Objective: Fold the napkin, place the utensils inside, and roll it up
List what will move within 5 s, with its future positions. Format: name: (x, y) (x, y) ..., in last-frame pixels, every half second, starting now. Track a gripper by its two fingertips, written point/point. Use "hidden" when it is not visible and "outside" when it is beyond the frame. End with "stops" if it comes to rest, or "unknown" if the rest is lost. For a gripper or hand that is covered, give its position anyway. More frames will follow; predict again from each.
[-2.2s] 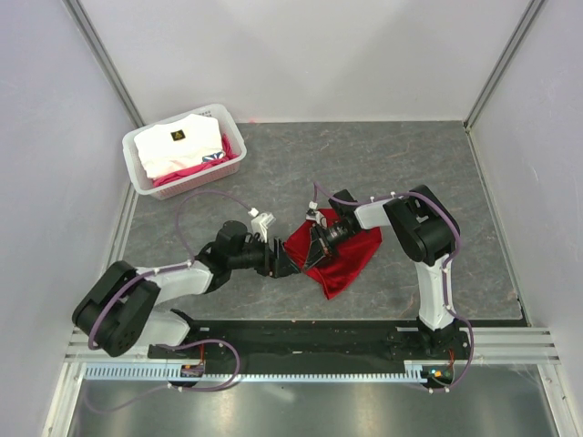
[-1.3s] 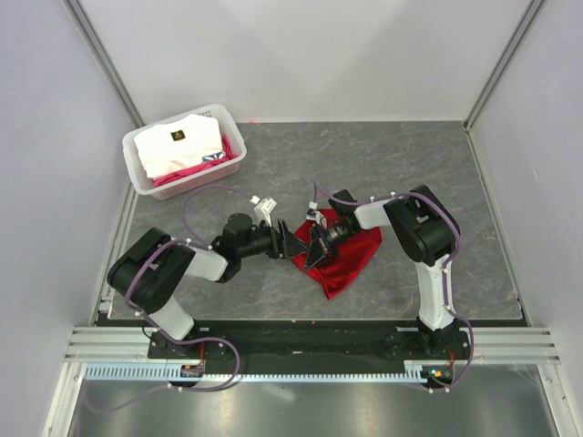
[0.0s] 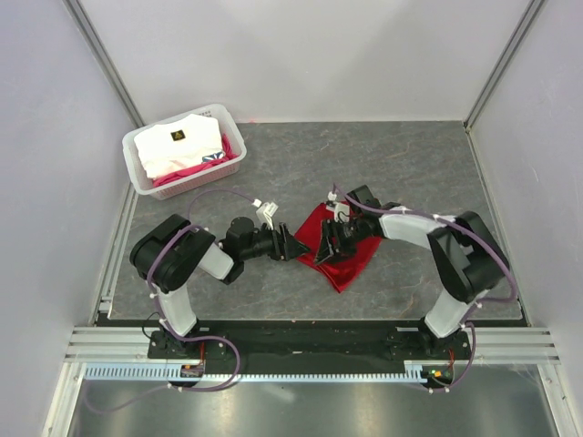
red cloth napkin: (343, 240) (343, 239) (343, 239) (343, 239) (343, 239) (343, 239) (341, 244) (338, 251) (340, 253) stops
robot's left gripper: (299, 246)/(310, 248) (300, 246)/(310, 248) (300, 245)/(310, 247) (300, 245)/(310, 247) (301, 244)/(311, 246) (301, 245)/(311, 246) (298, 244)/(310, 246) (277, 233)/(293, 236) (268, 246)/(285, 248) (281, 242)/(295, 245) (291, 236)/(303, 240)
robot's right gripper: (315, 263)/(325, 263) (316, 264)/(332, 255) (320, 285)/(336, 270) (328, 283)/(339, 273) (329, 282)/(342, 269) (334, 280)/(336, 277) (331, 282)/(331, 282) (318, 293)/(318, 293) (323, 291)/(323, 291) (326, 288)/(326, 288) (326, 288)/(326, 288)

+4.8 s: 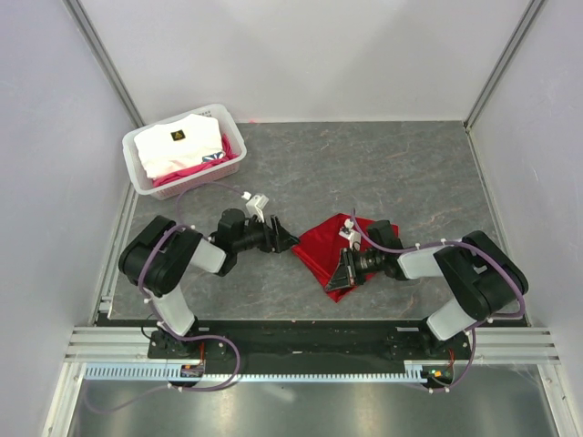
red cloth napkin: (344, 252) (344, 252) (337, 250) (316, 249) (313, 254) (310, 257) (306, 259) (302, 260) stops
robot's left gripper: (287, 237)/(300, 240) (298, 240)/(305, 241) (297, 245)/(297, 245) (271, 257)/(271, 257) (265, 265)/(265, 265) (263, 266)/(263, 266) (249, 264)/(268, 259) (235, 264)/(256, 258) (238, 266)/(257, 262) (243, 264)/(256, 261) (252, 267)/(255, 266)
robot's right gripper: (326, 288)/(326, 288) (326, 288)/(326, 288) (326, 286)/(326, 286) (302, 285)/(311, 280) (275, 291)/(291, 270) (284, 292)/(293, 277) (285, 286)/(286, 285) stops

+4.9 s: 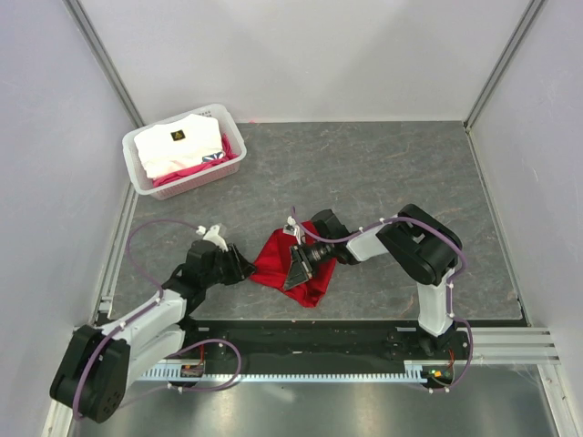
robot's left gripper: (249, 268)/(255, 267) (257, 261)/(257, 261) (260, 259)/(260, 259) (260, 260)/(260, 260) (260, 260)/(260, 260) (261, 261)/(261, 261) (261, 261)/(261, 261) (261, 261)/(261, 261) (262, 261)/(262, 261) (261, 260)/(262, 260) (245, 251)/(263, 247)
robot's right gripper: (286, 288)/(286, 287) (286, 285)/(286, 285) (286, 277)/(299, 267) (288, 305)/(307, 285) (307, 294)/(308, 293) (314, 297)/(315, 296) (277, 293)/(296, 275) (281, 302)/(295, 281) (296, 300)/(310, 279) (299, 296)/(305, 289) (298, 294)/(301, 291)

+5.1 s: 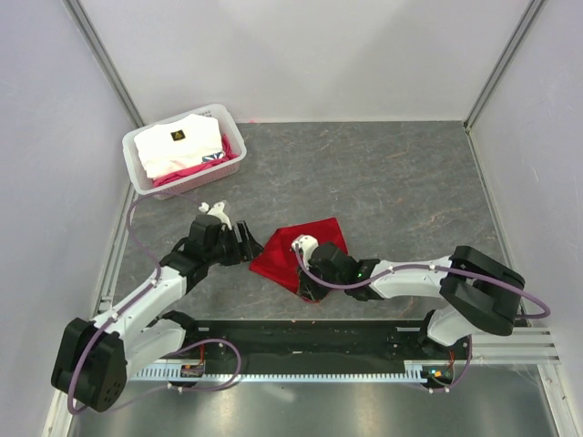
robot's left gripper: (243, 253)/(262, 249) (244, 263)/(262, 258) (255, 261)/(260, 259) (260, 259)/(260, 259) stops
robot's right gripper: (298, 294)/(300, 292) (298, 293)/(300, 292) (299, 293)/(300, 292) (297, 290)/(310, 282) (290, 308)/(305, 288) (300, 309)/(315, 290) (305, 307)/(318, 292) (304, 305)/(311, 298) (297, 308)/(313, 291) (279, 299)/(292, 278) (283, 298)/(289, 289)

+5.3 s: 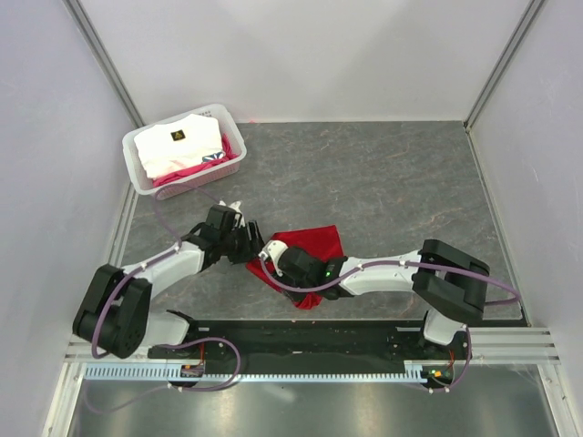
robot's left gripper: (254, 257)/(270, 254) (241, 258)/(260, 254) (254, 263)/(263, 260) (261, 263)/(261, 263) (261, 263)/(261, 263) (261, 263)/(261, 263) (247, 261)/(263, 257) (246, 266)/(263, 263) (256, 271)/(267, 269) (262, 273)/(265, 272) (264, 272)/(264, 272)
robot's right gripper: (284, 293)/(286, 291) (286, 298)/(286, 297) (289, 296)/(289, 296) (289, 293)/(292, 291) (262, 289)/(275, 270) (273, 292)/(281, 278) (277, 287)/(278, 285) (284, 289)/(285, 287) (286, 287)/(286, 287) (286, 287)/(287, 286) (283, 283)/(287, 280)

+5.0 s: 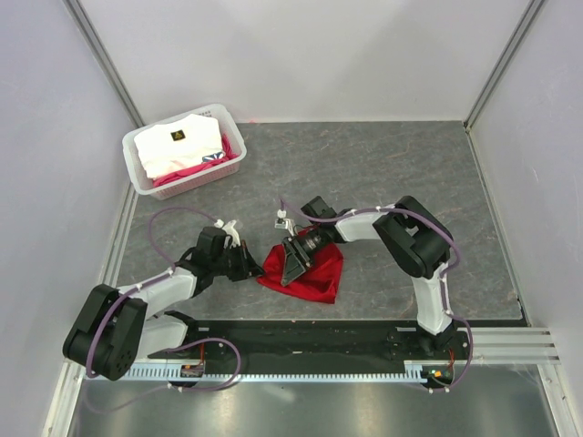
robot's left gripper: (264, 272)/(264, 272) (262, 270)/(262, 270) (260, 271)/(260, 271) (260, 271)/(260, 271) (260, 271)/(260, 271) (261, 266)/(261, 266) (251, 261)/(262, 258) (257, 249)/(271, 246) (273, 244)/(288, 242) (282, 245)/(288, 245) (276, 246)/(291, 246)
robot's right gripper: (283, 283)/(287, 280) (286, 264)/(298, 250) (290, 308)/(305, 289) (305, 310)/(319, 293) (310, 310)/(323, 294) (312, 306)/(318, 299) (311, 301)/(314, 298) (309, 301)/(312, 299) stops

